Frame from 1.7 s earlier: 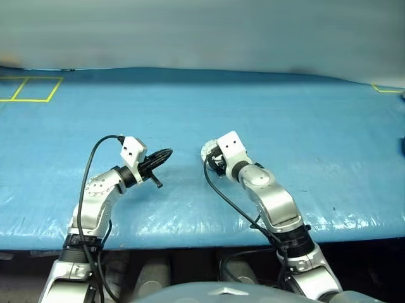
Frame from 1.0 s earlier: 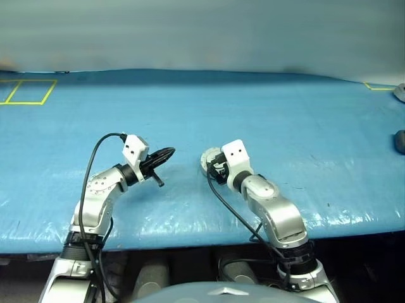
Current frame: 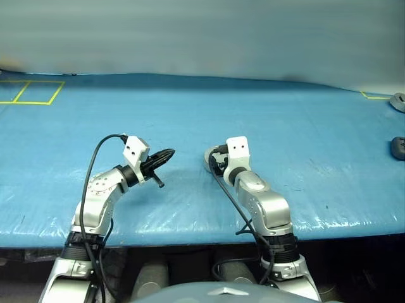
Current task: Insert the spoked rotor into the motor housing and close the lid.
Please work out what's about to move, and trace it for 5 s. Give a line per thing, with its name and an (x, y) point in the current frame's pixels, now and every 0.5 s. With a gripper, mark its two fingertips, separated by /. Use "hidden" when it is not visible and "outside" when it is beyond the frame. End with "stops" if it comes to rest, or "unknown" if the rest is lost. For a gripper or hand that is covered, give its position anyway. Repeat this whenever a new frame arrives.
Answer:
round silver lid: (218, 158) (213, 158) (213, 155) (213, 153) (216, 150) (215, 150) (213, 151) (212, 151) (211, 151) (208, 150) (202, 149)
round motor housing: (218, 162) (213, 162) (212, 160) (211, 157) (213, 155) (212, 155) (212, 156) (211, 156) (210, 155) (208, 153) (203, 153)
right gripper: (211, 158)/(227, 155) (206, 159)/(223, 155) (205, 158)/(223, 151) (206, 155)/(225, 147) (209, 153)/(228, 143) (208, 153)/(226, 144) (206, 152)/(223, 145) (205, 152)/(221, 146) (204, 151)/(220, 145) (201, 150)/(216, 144) (195, 150)/(210, 143)

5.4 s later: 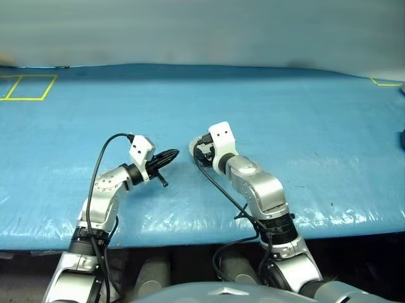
round silver lid: (203, 148) (204, 149) (204, 148) (203, 149) (202, 149) (208, 150) (214, 151) (220, 151) (223, 158) (223, 162) (223, 163)
round motor housing: (204, 152) (204, 153) (204, 152) (203, 153) (203, 153) (209, 154) (214, 154) (220, 155) (223, 162) (223, 166) (223, 167)
left gripper: (179, 150)/(178, 152) (179, 150)/(178, 152) (179, 150)/(178, 152) (179, 150)/(178, 152) (180, 151)/(178, 153) (179, 151)/(177, 153) (178, 151)/(177, 153) (178, 151)/(177, 153) (181, 149)/(180, 151) (211, 154)/(209, 156) (214, 159)/(212, 161)
right gripper: (196, 150)/(211, 143) (197, 150)/(213, 143) (196, 150)/(212, 143) (195, 150)/(210, 144) (193, 149)/(210, 144) (200, 151)/(216, 146) (206, 152)/(222, 146) (212, 152)/(228, 148) (215, 160)/(231, 154) (215, 165)/(231, 158) (215, 166)/(231, 159)

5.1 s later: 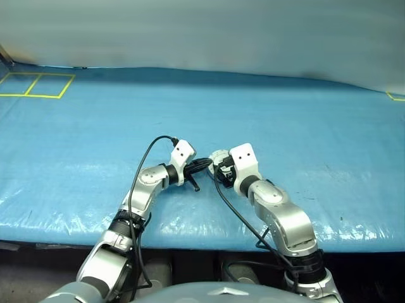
round silver lid: (223, 163) (224, 163) (226, 162) (226, 163) (226, 162) (224, 162) (221, 161) (216, 148) (196, 125) (192, 131) (195, 133)
round motor housing: (223, 167) (224, 167) (226, 167) (226, 167) (225, 167) (223, 166) (220, 165) (216, 151) (196, 128) (192, 134) (195, 136)
left gripper: (213, 160)/(211, 162) (215, 160)/(213, 162) (215, 158)/(214, 160) (216, 158)/(214, 160) (215, 157)/(214, 159) (209, 155)/(207, 157) (200, 152)/(198, 154) (186, 150)/(184, 151) (189, 150)/(183, 148) (192, 132)/(178, 136) (198, 129)/(187, 139)
right gripper: (215, 166)/(231, 159) (210, 169)/(237, 156) (211, 158)/(238, 144) (236, 158)/(249, 163) (227, 164)/(235, 173) (223, 166)/(229, 175) (222, 167)/(227, 176) (220, 158)/(224, 165) (202, 137)/(208, 147) (199, 143)/(206, 153) (202, 144)/(208, 153)

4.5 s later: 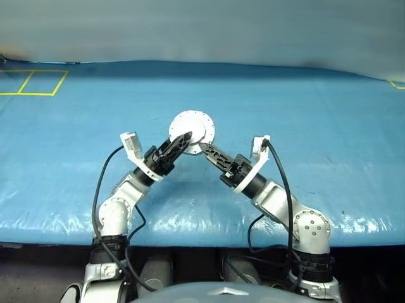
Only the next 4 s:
round silver lid: (192, 131) (195, 133) (198, 133) (202, 132) (199, 128) (147, 126) (140, 133) stops
round motor housing: (192, 134) (195, 136) (198, 136) (202, 134) (199, 130) (144, 128) (140, 136) stops
left gripper: (192, 132)/(178, 136) (198, 129)/(187, 139) (199, 127)/(190, 139) (202, 126)/(195, 137) (199, 122)/(194, 134) (149, 121)/(139, 126) (146, 128)/(137, 135) (160, 134)/(134, 135) (173, 139)/(130, 134)
right gripper: (199, 143)/(206, 153) (202, 144)/(208, 153) (201, 143)/(207, 152) (199, 141)/(205, 150) (195, 140)/(202, 151) (209, 146)/(227, 149) (205, 150)/(223, 153) (221, 153)/(248, 153) (237, 155)/(273, 153)

